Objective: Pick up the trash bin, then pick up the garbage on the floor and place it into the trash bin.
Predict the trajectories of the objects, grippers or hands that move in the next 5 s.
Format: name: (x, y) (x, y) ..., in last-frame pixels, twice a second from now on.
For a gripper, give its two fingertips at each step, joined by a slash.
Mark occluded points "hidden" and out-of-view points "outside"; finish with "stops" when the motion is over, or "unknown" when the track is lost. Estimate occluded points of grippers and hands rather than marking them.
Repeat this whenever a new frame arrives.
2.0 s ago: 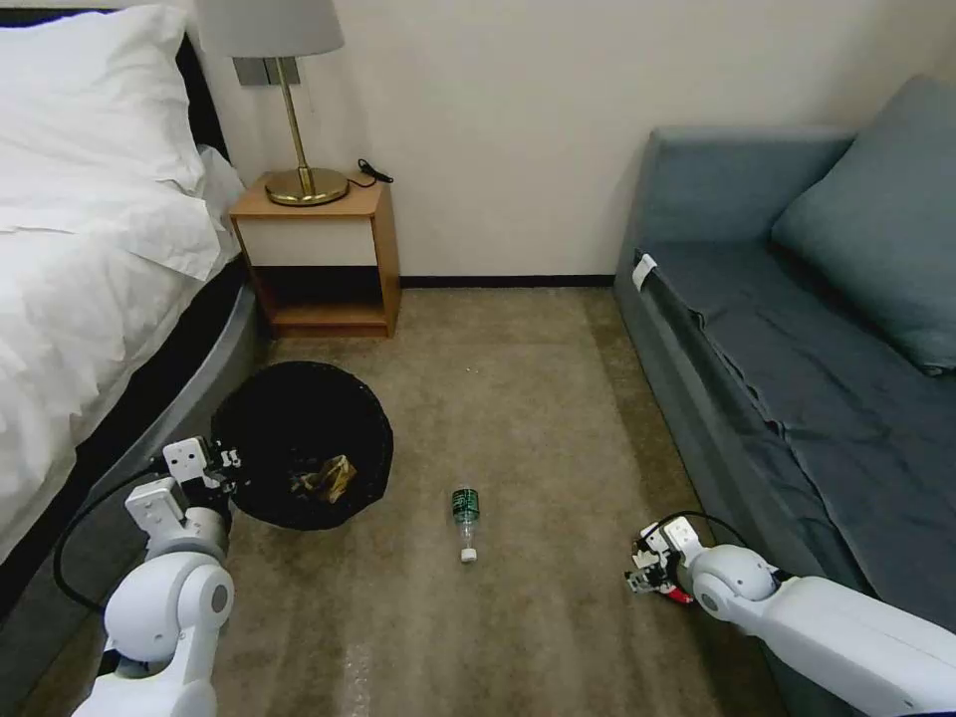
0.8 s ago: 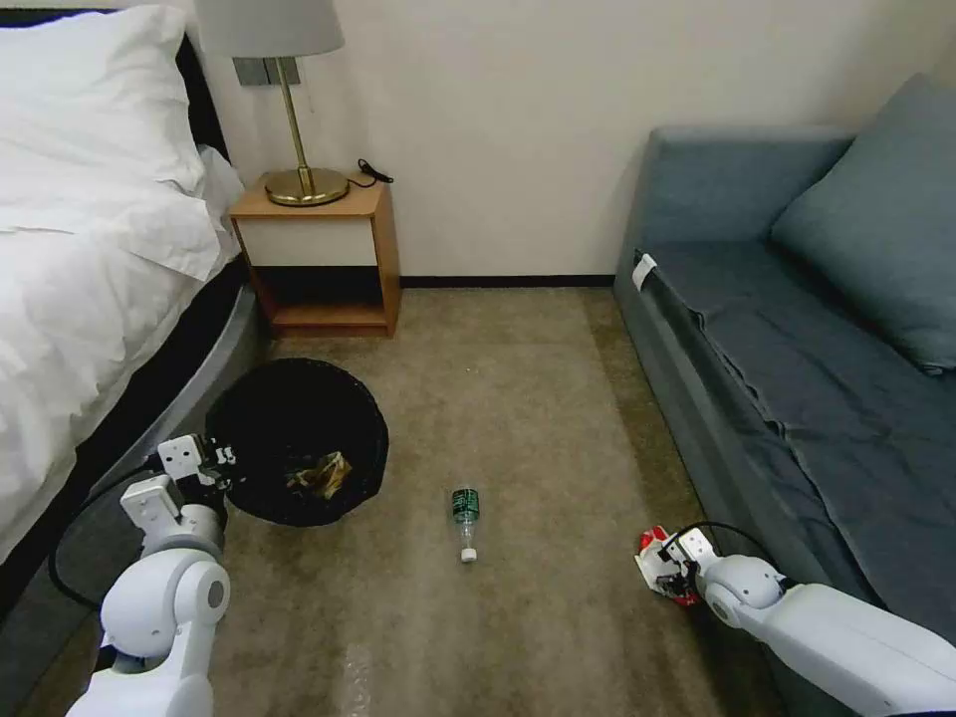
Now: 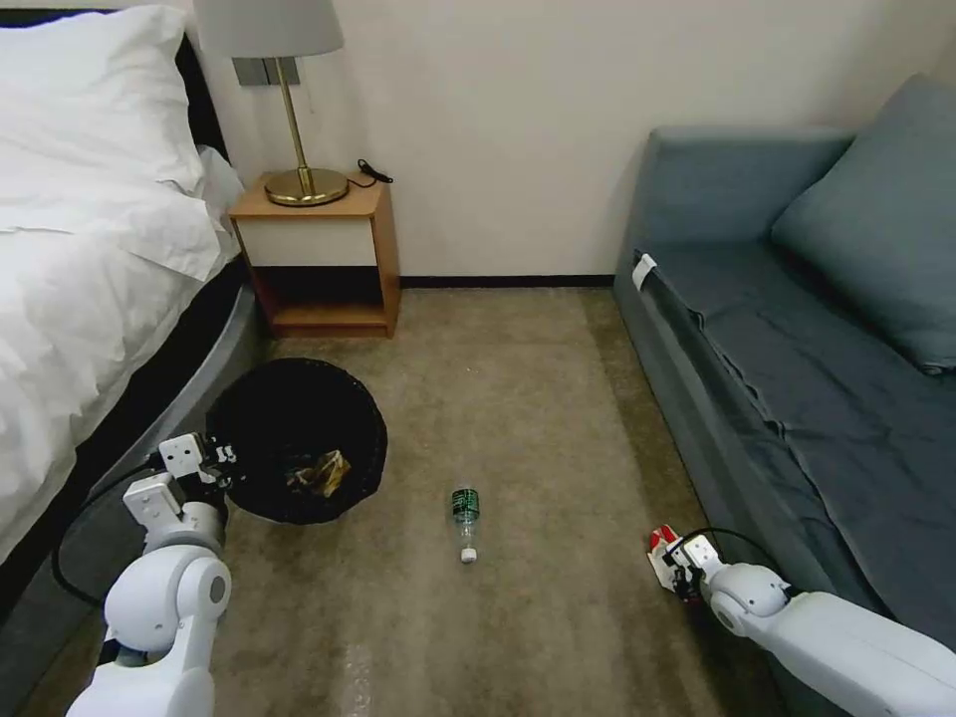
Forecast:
red and white wrapper: (674, 560) (641, 517) (586, 435) (473, 374) (366, 383) (298, 441) (301, 467) (289, 471) (285, 470) (282, 460) (282, 460)
robot's left gripper: (221, 438)/(224, 437) (224, 439)/(227, 438) (226, 435)/(229, 434) (234, 436)/(238, 435) (241, 436)/(244, 435) (240, 436)/(243, 435) (238, 437)/(242, 436) (221, 440)/(224, 438) (216, 439)/(219, 438) (215, 430)/(218, 429) (218, 431)/(221, 430)
robot's right gripper: (682, 573)/(682, 573) (660, 548)/(660, 548) (595, 450)/(594, 450) (469, 382)/(469, 383) (340, 415)/(340, 415) (321, 455)/(316, 459) (344, 391)/(302, 414) (610, 233)/(532, 257) (791, 368)/(685, 363) (676, 427)/(588, 425) (718, 419)/(629, 416)

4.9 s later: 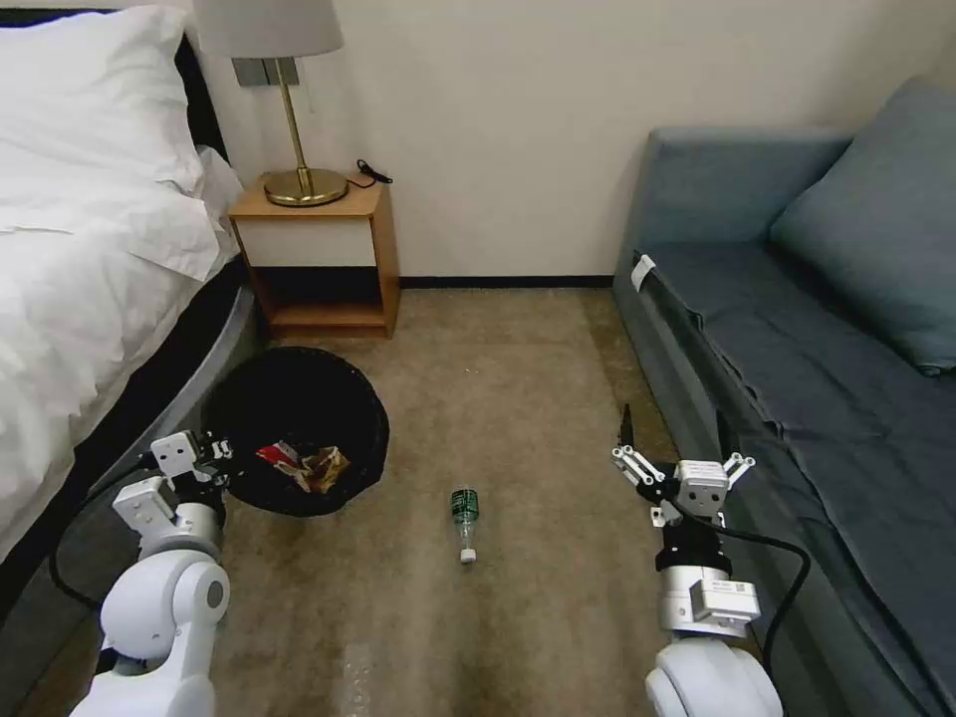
trash bin with black liner: (296, 430) (292, 429) (290, 429) (287, 430) (284, 431) (279, 434) (274, 436) (270, 438) (272, 438) (283, 440) (296, 444)
red and white wrapper: (282, 460) (280, 460) (279, 460) (278, 461) (275, 463) (270, 466) (264, 469) (260, 470) (261, 469) (271, 471) (283, 474)
plastic bottle with green label: (466, 521) (465, 530) (466, 564) (466, 571) (466, 569) (466, 569) (466, 569) (470, 569) (469, 508) (396, 414) (302, 416)
crumpled brown paper: (321, 469) (319, 468) (318, 468) (316, 468) (314, 469) (309, 472) (304, 475) (300, 477) (301, 475) (310, 478) (323, 484)
robot's left gripper: (217, 432)/(220, 431) (214, 430)/(217, 429) (213, 432)/(216, 431) (215, 429)/(218, 428) (211, 435)/(214, 433) (200, 439)/(203, 438) (192, 442)/(195, 441) (192, 442)/(195, 441) (191, 442)/(195, 441) (207, 441)/(210, 440) (222, 442)/(225, 441)
robot's right gripper: (718, 417)/(629, 412) (703, 424)/(617, 423) (693, 422)/(610, 422) (605, 453)/(543, 453) (518, 503)/(466, 503) (505, 527)/(456, 532) (498, 549)/(451, 559) (493, 552)/(466, 558) (482, 524)/(472, 527) (379, 348)/(365, 349) (311, 425)/(297, 430)

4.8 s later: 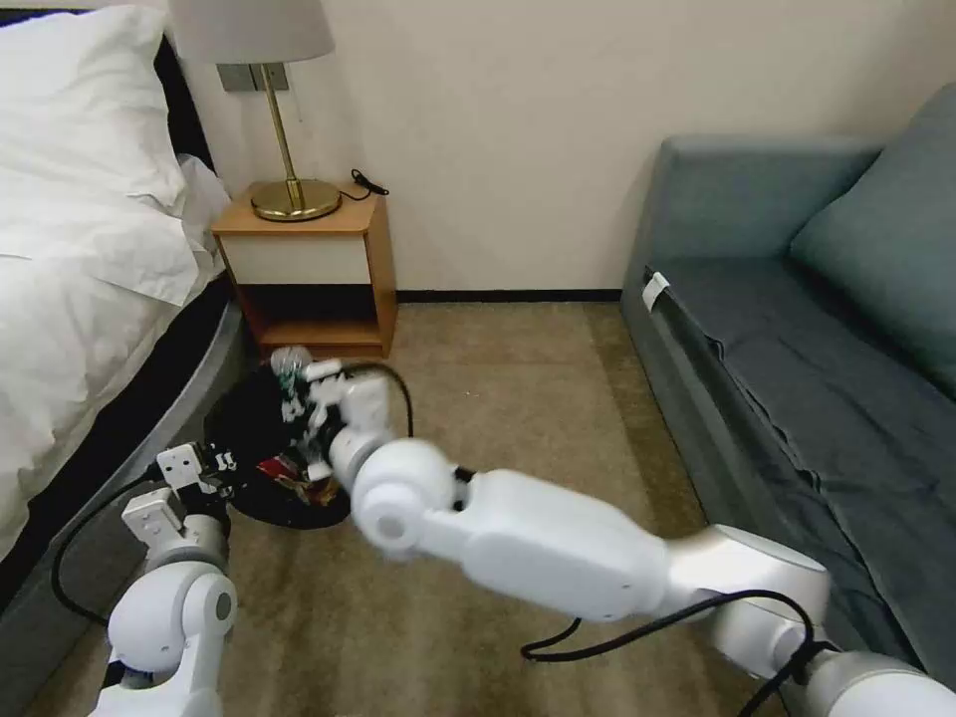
trash bin with black liner: (296, 445) (298, 443) (299, 441) (299, 440) (311, 458) (333, 494) (336, 515) stops
red and white wrapper: (284, 475) (283, 473) (282, 472) (280, 471) (293, 489) (317, 523) (322, 539) stops
plastic bottle with green label: (302, 405) (302, 432) (303, 459) (302, 476) (316, 492) (343, 522) (347, 538) stops
crumpled brown paper: (321, 485) (326, 482) (330, 479) (332, 477) (344, 490) (365, 515) (366, 528) stops
robot's left gripper: (219, 444)/(222, 443) (223, 441)/(226, 440) (226, 441)/(228, 440) (220, 440)/(224, 439) (235, 454)/(238, 452) (268, 508)/(270, 506) (266, 524)/(269, 522) (239, 493)/(273, 476) (219, 442)/(284, 435) (241, 435)/(310, 437) (240, 438)/(313, 442)
robot's right gripper: (305, 389)/(289, 393) (313, 429)/(287, 440) (331, 420)/(269, 447) (458, 247)/(386, 267) (693, 324)/(607, 337) (700, 359)/(612, 373) (691, 374)/(605, 385) (687, 380)/(602, 390) (705, 387)/(619, 389) (745, 411)/(652, 403) (724, 445)/(635, 437)

